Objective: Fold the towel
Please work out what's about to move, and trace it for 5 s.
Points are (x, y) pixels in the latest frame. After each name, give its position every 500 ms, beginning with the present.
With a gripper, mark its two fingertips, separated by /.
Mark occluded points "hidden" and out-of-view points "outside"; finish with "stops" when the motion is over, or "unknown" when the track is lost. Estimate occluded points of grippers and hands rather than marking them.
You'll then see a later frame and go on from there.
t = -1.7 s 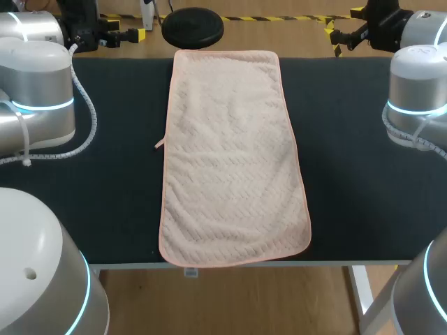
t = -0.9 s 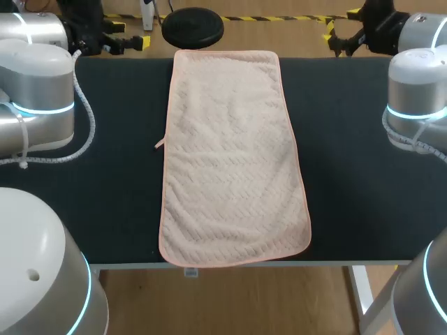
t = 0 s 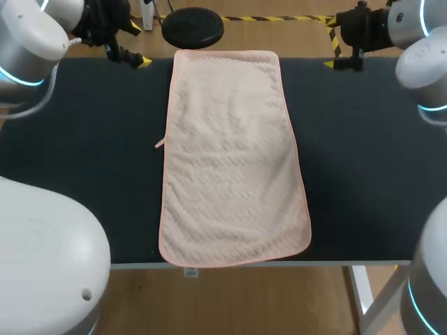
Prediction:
robot's left gripper: (142, 34)/(150, 61) (164, 55)/(161, 83) (170, 79)/(168, 103) (170, 83)/(169, 106) (182, 89)/(179, 111) (181, 106)/(179, 127) (181, 111)/(179, 132) (183, 117)/(182, 137) (183, 119)/(182, 135) (184, 125)/(184, 127) (183, 118)/(183, 118)
robot's right gripper: (325, 64)/(326, 30) (314, 85)/(311, 54) (300, 109)/(297, 81) (295, 112)/(291, 85) (288, 117)/(286, 91) (282, 134)/(278, 108) (281, 136)/(279, 112) (281, 139)/(278, 116) (281, 138)/(278, 118) (282, 129)/(282, 125) (282, 119)/(282, 118)

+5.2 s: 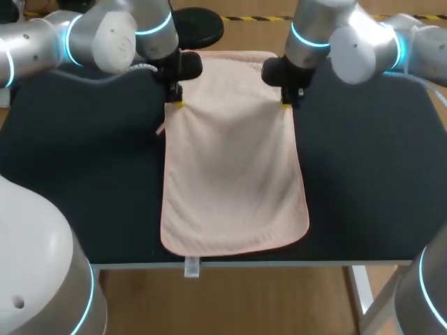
pink towel: (232, 155) (232, 132) (231, 88) (231, 60) (232, 66) (233, 72) (233, 89) (234, 120) (234, 130) (233, 126) (232, 121)
robot's left gripper: (183, 106)/(183, 107) (179, 57)/(179, 57) (169, 5)/(169, 5) outside outside outside (170, 49)/(170, 49) (178, 88)/(178, 88) (182, 99)/(182, 99) (184, 96)/(184, 96) (182, 88)/(182, 88)
robot's right gripper: (282, 109)/(282, 109) (287, 62)/(287, 61) (294, 10)/(294, 10) outside outside (300, 5)/(300, 5) (300, 53)/(300, 52) (298, 95)/(298, 95) (293, 107)/(293, 106) (289, 101)/(289, 100) (288, 94)/(288, 93)

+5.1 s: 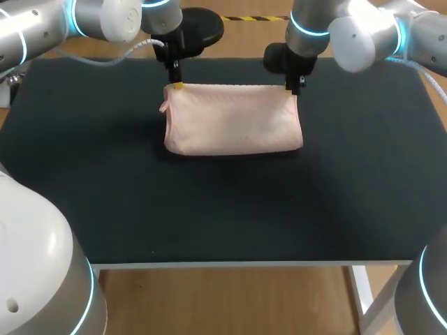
robot's left gripper: (181, 87)/(181, 87) (180, 85)/(181, 91) (176, 69)/(173, 88) (166, 77)/(162, 99) (162, 84)/(159, 107) stops
robot's right gripper: (287, 93)/(287, 93) (284, 97)/(285, 88) (286, 104)/(289, 78) (286, 104)/(289, 77) (289, 109)/(288, 82) (289, 110)/(289, 82) (285, 102)/(292, 76) (285, 101)/(301, 85) (292, 107)/(311, 105) (285, 114)/(301, 126) (284, 112)/(299, 127)

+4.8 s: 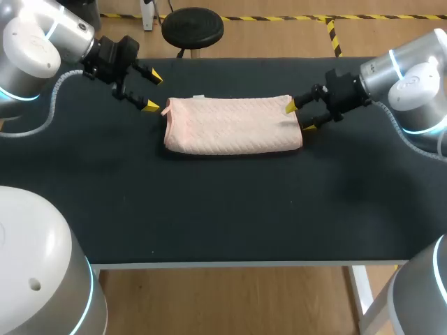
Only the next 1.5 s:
robot's right gripper: (285, 113)/(299, 127) (282, 113)/(296, 127) (274, 111)/(289, 126) (273, 117)/(284, 125)

